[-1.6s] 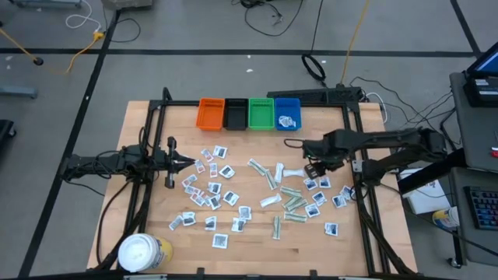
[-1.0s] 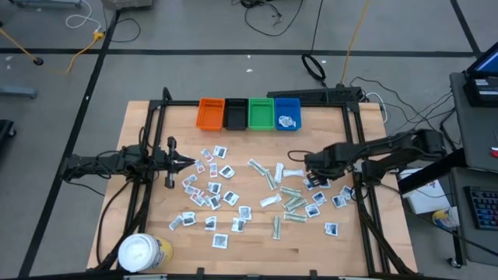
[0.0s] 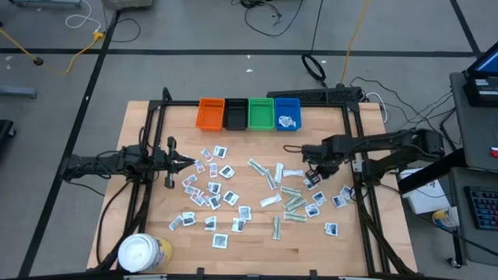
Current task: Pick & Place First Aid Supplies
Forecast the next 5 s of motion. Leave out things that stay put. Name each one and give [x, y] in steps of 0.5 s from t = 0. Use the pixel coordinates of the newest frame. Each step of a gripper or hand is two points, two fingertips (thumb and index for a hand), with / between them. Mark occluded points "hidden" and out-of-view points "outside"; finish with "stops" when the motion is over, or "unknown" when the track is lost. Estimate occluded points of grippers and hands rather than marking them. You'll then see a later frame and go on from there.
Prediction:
blue and white square packet: [321, 176] [314, 158] [307, 141] [295, 119] [289, 120] stops
robot's right gripper: [324, 171]/[324, 171] [321, 159]/[321, 159] [307, 136]/[307, 136] [295, 112]/[295, 112] [290, 113]/[290, 113] [287, 117]/[291, 114] [288, 112]/[295, 108] [291, 125]/[298, 121] [302, 154]/[309, 150] [307, 174]/[314, 170] [309, 181]/[316, 177]

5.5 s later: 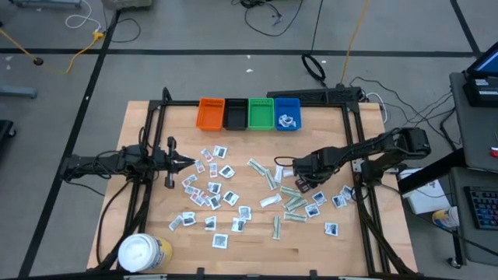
blue and white square packet: [310, 183] [312, 178] [313, 170] [310, 149] [298, 121] [292, 116] [290, 121] stops
human hand: outside outside outside outside [336, 278]/[352, 278] [330, 278]/[348, 277] [323, 278]/[340, 278] [329, 278]/[346, 278] outside outside outside
robot's right gripper: [311, 182]/[313, 180] [314, 175]/[314, 175] [317, 163]/[317, 163] [312, 146]/[312, 146] [300, 115]/[300, 115] [294, 109]/[294, 109] [290, 118]/[290, 118] [289, 118]/[294, 112] [293, 114]/[300, 110] [302, 143]/[309, 138] [320, 177]/[327, 172]

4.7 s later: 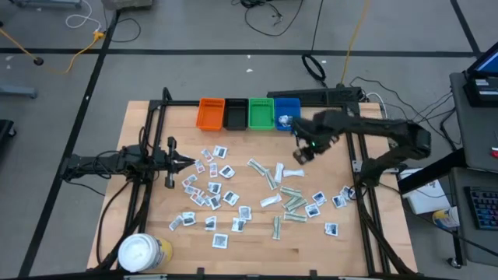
blue and white square packet: [319, 198] [319, 198] [319, 198] [319, 198] [319, 198] hidden hidden hidden [297, 117] [291, 113] [288, 119]
robot's right gripper: [308, 156]/[315, 151] [323, 183]/[330, 177] [321, 194]/[326, 189] [319, 199]/[322, 196] [320, 194]/[320, 194] [321, 185]/[321, 185] [317, 173]/[317, 173] [306, 142]/[306, 142] [299, 110]/[299, 110] [293, 108]/[293, 108] [289, 116]/[290, 115]

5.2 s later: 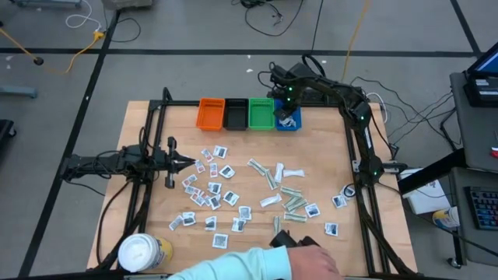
robot's right gripper: [288, 116]/[291, 113] [292, 111]/[297, 107] [298, 138]/[303, 134] [312, 172]/[318, 167] [317, 190]/[323, 185] [312, 200]/[318, 195] [306, 211]/[311, 206] [308, 211]/[311, 208] [312, 198]/[312, 198] [309, 187]/[309, 187] [308, 160]/[308, 160]

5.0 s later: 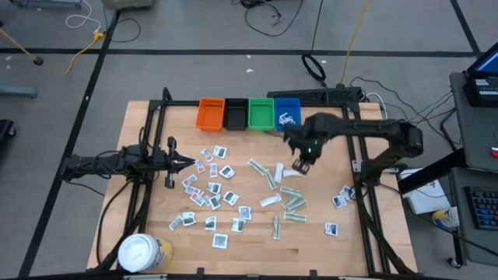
blue and white square packet: hidden [317, 138] [308, 119] [290, 112] [289, 116] stops
human hand: outside outside outside [314, 278]/[341, 278] [327, 278]/[348, 277] outside outside outside outside outside outside
robot's right gripper: [308, 160]/[308, 160] [316, 136]/[316, 136] [308, 118]/[308, 117] [289, 109]/[289, 109] [289, 111]/[294, 108] [296, 117]/[302, 112] [307, 156]/[313, 150] [330, 198]/[336, 191] [326, 225]/[331, 218] [325, 234]/[330, 229] [326, 230]/[327, 230]

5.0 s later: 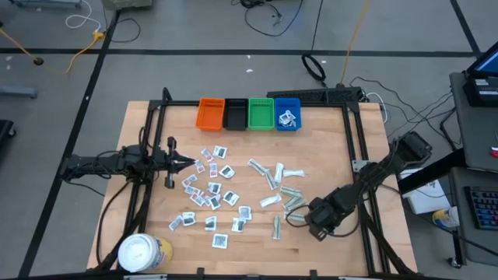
blue and white square packet: hidden hidden hidden hidden [320, 135] [302, 117] [291, 109] [288, 114] [291, 116] [292, 116] hidden
human hand: outside outside outside outside outside [339, 278]/[357, 277] [322, 278]/[345, 275] [310, 278]/[332, 272] [314, 278]/[337, 276] [327, 278]/[345, 278] outside
robot's right gripper: [326, 230]/[327, 230] [329, 215]/[329, 215] [317, 197]/[317, 197] [311, 149]/[311, 149] [319, 130]/[319, 130] [303, 112]/[303, 112] [293, 106]/[293, 106] [288, 110]/[288, 110] [288, 111]/[292, 108] [290, 111]/[294, 107] [289, 138]/[293, 133]

